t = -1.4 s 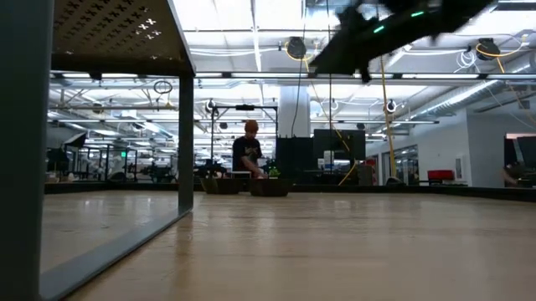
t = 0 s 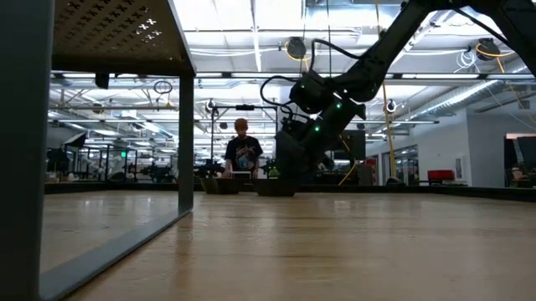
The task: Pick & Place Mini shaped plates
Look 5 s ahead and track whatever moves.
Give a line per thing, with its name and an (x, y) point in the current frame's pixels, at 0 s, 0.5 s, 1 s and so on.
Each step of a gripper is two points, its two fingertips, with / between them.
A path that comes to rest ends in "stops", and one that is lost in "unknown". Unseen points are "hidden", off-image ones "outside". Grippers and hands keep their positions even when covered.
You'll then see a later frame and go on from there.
dark angular mini plate: (276, 187) (278, 187) (279, 187) (281, 187) (281, 187) (281, 187) (273, 167) (246, 83) (242, 73) stops
robot's left gripper: (166, 67)/(168, 61) (166, 69)/(168, 63) (166, 69)/(168, 63) (166, 72)/(168, 66) (166, 73)/(168, 67) (166, 74)/(168, 67) (166, 73)/(168, 66) (177, 65)/(179, 57) (223, 61)/(232, 47) (221, 74)/(235, 70) (235, 69)/(235, 69)
robot's right gripper: (288, 179)/(288, 179) (286, 181)/(286, 181) (285, 165)/(285, 165) (298, 153)/(306, 156) (301, 167)/(308, 171) (298, 180)/(304, 183) (294, 171)/(295, 171) (259, 65)/(259, 65) stops

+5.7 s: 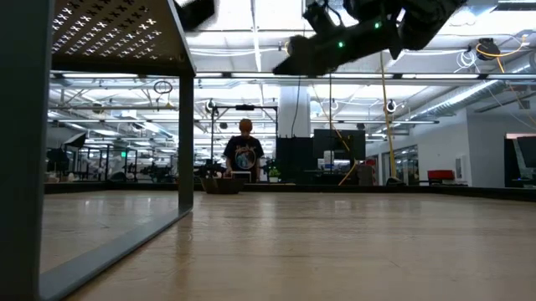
robot's left gripper: (190, 26)/(190, 25) outside outside (42, 12)/(41, 9) (46, 13)/(45, 9) (39, 20)/outside outside outside outside outside (153, 21)/(151, 10)
robot's right gripper: (276, 73)/(283, 73) (280, 72)/(288, 72) (280, 72)/(288, 72) (280, 72)/(288, 72) (280, 72)/(287, 72) (280, 73)/(287, 73) (279, 72)/(286, 72) (280, 73)/(286, 73) (278, 71)/(285, 72) (280, 77)/(287, 76) (262, 84)/(269, 84)

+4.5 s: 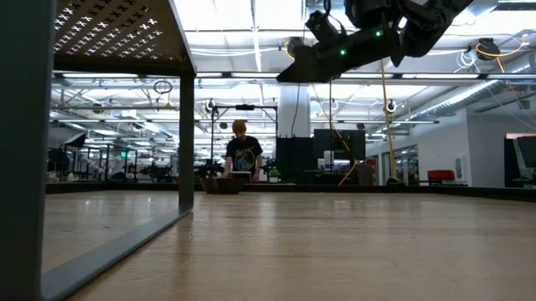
robot's left gripper: outside (153, 21)/(151, 10) (162, 42)/(164, 34) (172, 56)/(174, 49) (176, 62)/(179, 55) (177, 57)/(180, 50) (177, 57)/(180, 48) (177, 57)/(180, 48) (186, 64)/(190, 57) (203, 123)/(207, 120) (198, 153)/(212, 150)
robot's right gripper: (280, 77)/(287, 76) (262, 84)/(269, 84) (235, 126)/(243, 128) (245, 161)/(254, 162) (247, 156)/(255, 160) (254, 158)/(259, 163) (246, 171)/(251, 175) (246, 168)/(251, 173) (253, 132)/(255, 135) (253, 72)/(253, 77) (271, 65)/(272, 69)

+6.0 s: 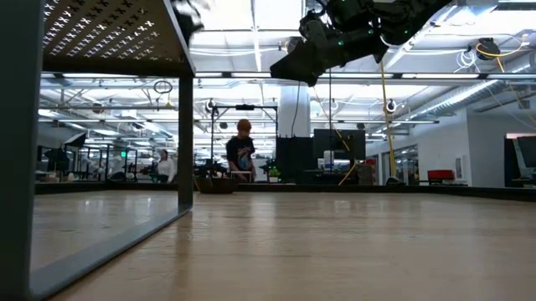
brown shaped mini plate: (217, 185) (217, 185) (217, 185) (217, 185) (217, 185) (217, 185) (217, 185) (220, 185) (229, 175) (210, 82) hidden
robot's left gripper: (182, 69)/(188, 67) (195, 134)/(203, 131) (221, 131)/(233, 127) (233, 144)/(246, 143) (250, 150)/(266, 149) (239, 170)/(257, 171) (224, 185)/(242, 187) (232, 186)/(247, 187) (244, 186)/(244, 186) (236, 86)/(236, 86) outside
robot's right gripper: (272, 66)/(273, 71) (272, 66)/(273, 71) (272, 67)/(273, 72) (277, 69)/(278, 74) (294, 57)/(293, 62) (318, 43)/(316, 48) stops

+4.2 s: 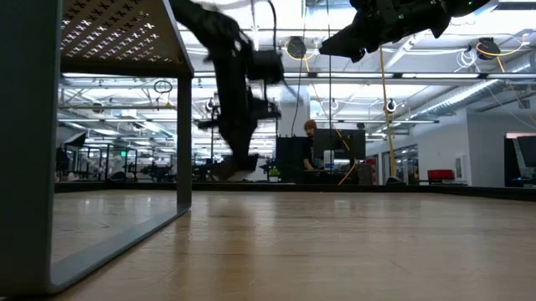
brown shaped mini plate: (233, 167) (194, 25) hidden hidden hidden hidden hidden hidden hidden hidden hidden
robot's left gripper: (247, 165)/(247, 165) (202, 26)/(202, 26) outside outside outside outside outside outside (92, 15)/outside (89, 38)/(57, 15) (99, 62)/(75, 45)
robot's right gripper: (322, 41)/(320, 46) (320, 38)/(318, 43) (319, 45)/(319, 49) (316, 38)/(317, 43) (316, 36)/(316, 41) (313, 23)/(313, 29) outside (396, 2)/(390, 13) outside/(412, 10) (431, 23)/(418, 33) (427, 63)/(415, 71)

